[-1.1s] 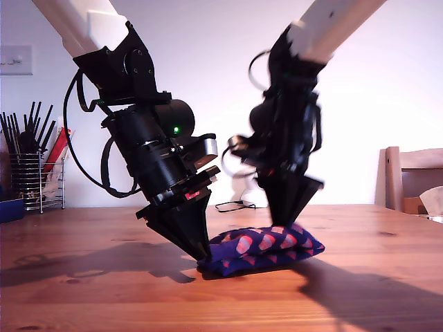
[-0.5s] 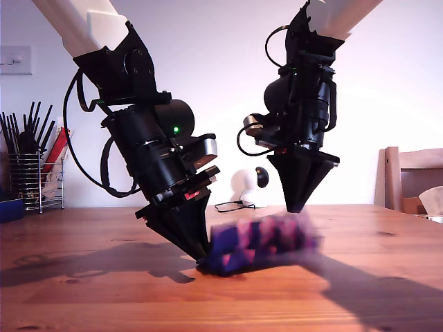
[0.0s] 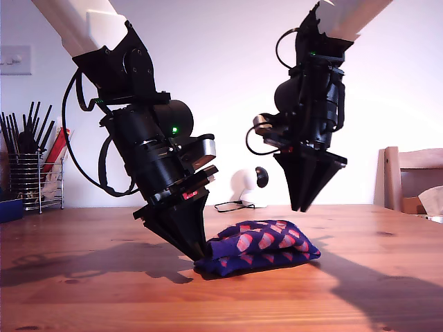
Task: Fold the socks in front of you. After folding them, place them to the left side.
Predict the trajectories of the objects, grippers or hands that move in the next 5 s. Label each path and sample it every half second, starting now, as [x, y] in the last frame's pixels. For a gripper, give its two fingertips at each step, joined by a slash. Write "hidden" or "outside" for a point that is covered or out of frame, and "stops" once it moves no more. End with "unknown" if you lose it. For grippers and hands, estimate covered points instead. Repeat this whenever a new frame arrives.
purple socks with pink pattern: [257, 248] [242, 248] [230, 247] [229, 247] [229, 248] [214, 247] [141, 243] [74, 242] [56, 241] [70, 241] [84, 241]
robot's left gripper: [200, 268]/[201, 267] [196, 267]/[203, 265] [178, 247]/[190, 243] [222, 206]/[222, 206] [259, 210]/[259, 210] [251, 251]/[251, 251] [170, 245]/[170, 245] [99, 245]/[99, 245] [81, 242]/[81, 242] [138, 179]/[138, 179] [142, 137]/[142, 137]
robot's right gripper: [297, 212]/[303, 213] [283, 213]/[284, 213] [288, 213]/[289, 213] [299, 211]/[300, 212] [319, 211]/[319, 211] [324, 210]/[324, 211] [323, 210]/[324, 210] [320, 210]/[320, 210] [312, 207]/[312, 207] [294, 200]/[295, 201] [270, 132]/[271, 132]

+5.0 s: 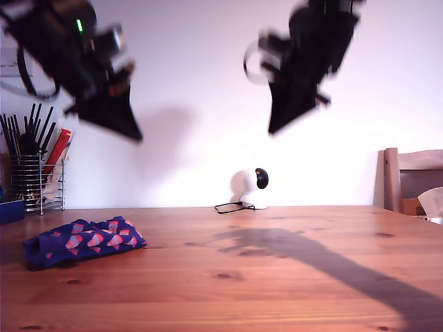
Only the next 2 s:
robot's left gripper: [142, 137]/[142, 137] [126, 104]/[126, 104] [131, 91]/[132, 91] [104, 84]/[104, 84] [94, 18]/[94, 17]
robot's right gripper: [270, 132]/[271, 132] [272, 58]/[272, 58] [289, 71]/[289, 71] [307, 22]/[307, 22] outside

